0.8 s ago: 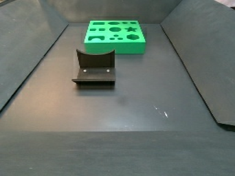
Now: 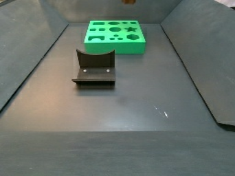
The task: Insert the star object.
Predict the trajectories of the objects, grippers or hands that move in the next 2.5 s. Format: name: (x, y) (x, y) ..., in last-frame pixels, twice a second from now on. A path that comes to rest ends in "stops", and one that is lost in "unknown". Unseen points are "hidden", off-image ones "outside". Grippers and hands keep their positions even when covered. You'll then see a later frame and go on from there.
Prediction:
brown star-shaped peg: (129, 1) (130, 7) (131, 12) (132, 17) stops

